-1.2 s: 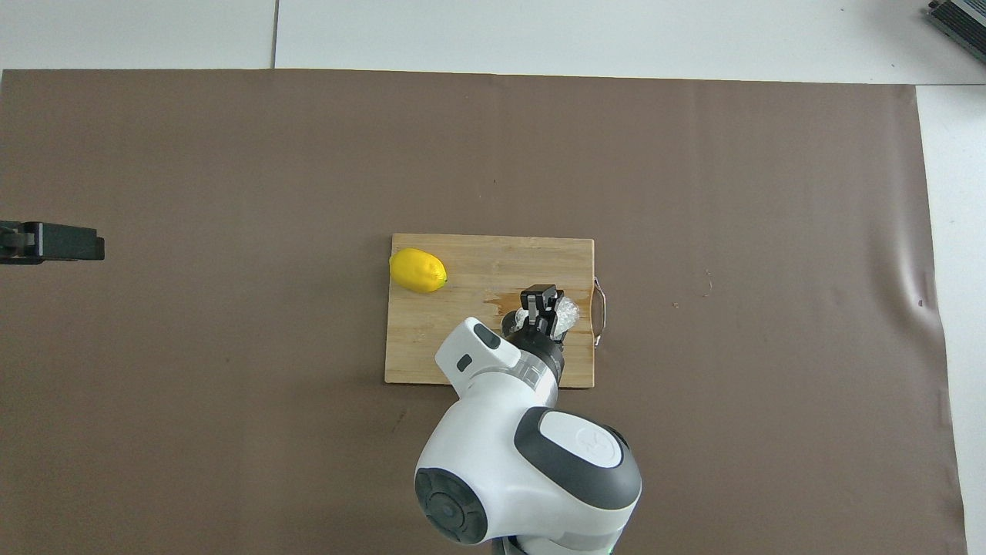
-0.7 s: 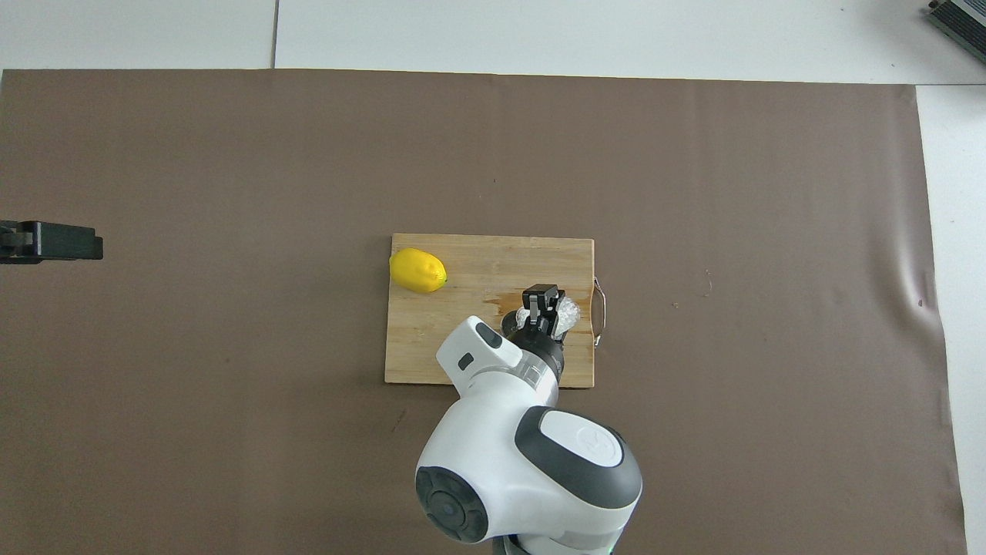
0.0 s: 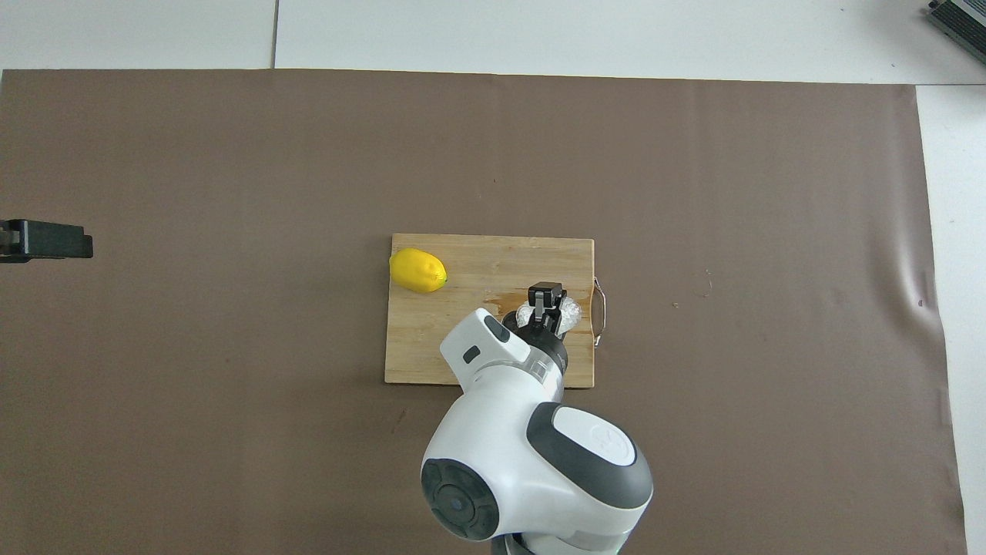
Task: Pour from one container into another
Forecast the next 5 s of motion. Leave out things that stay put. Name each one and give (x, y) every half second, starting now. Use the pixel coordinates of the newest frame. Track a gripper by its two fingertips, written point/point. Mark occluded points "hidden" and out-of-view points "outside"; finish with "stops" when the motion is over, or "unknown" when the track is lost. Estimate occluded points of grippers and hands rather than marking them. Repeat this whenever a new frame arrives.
small clear glass: (550, 315) (553, 316) hidden (652, 274) (692, 273) (707, 283) (713, 293) stops
robot's left gripper: (89, 246)/outside (100, 236)/(9, 238) (114, 232)/(24, 231) (95, 233)/(6, 225) (81, 232)/outside (90, 235)/(1, 227) (109, 242)/(22, 233) (100, 242)/(12, 233) (95, 242)/(7, 233) stops
robot's right gripper: (560, 297)/(558, 330) (576, 296)/(572, 330) (620, 277)/(614, 312) (672, 259)/(669, 292) (694, 265)/(694, 295) (703, 277)/(704, 306) (704, 283)/(704, 311) (712, 272)/(713, 324) (729, 277)/(731, 331) (777, 265)/(775, 323) (809, 251)/(775, 302)

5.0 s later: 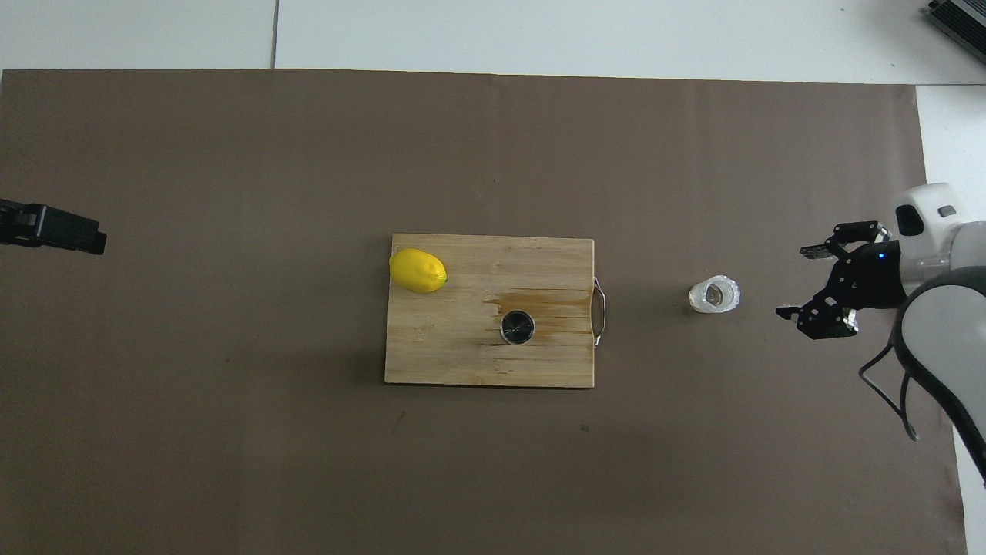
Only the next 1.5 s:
robot's left gripper: (91, 242)/(2, 233) (85, 241)/outside (78, 242)/outside (57, 240)/outside
robot's right gripper: (809, 251)/(776, 303) (858, 225)/(790, 246) (892, 260)/(810, 247) (888, 278)/(805, 268)

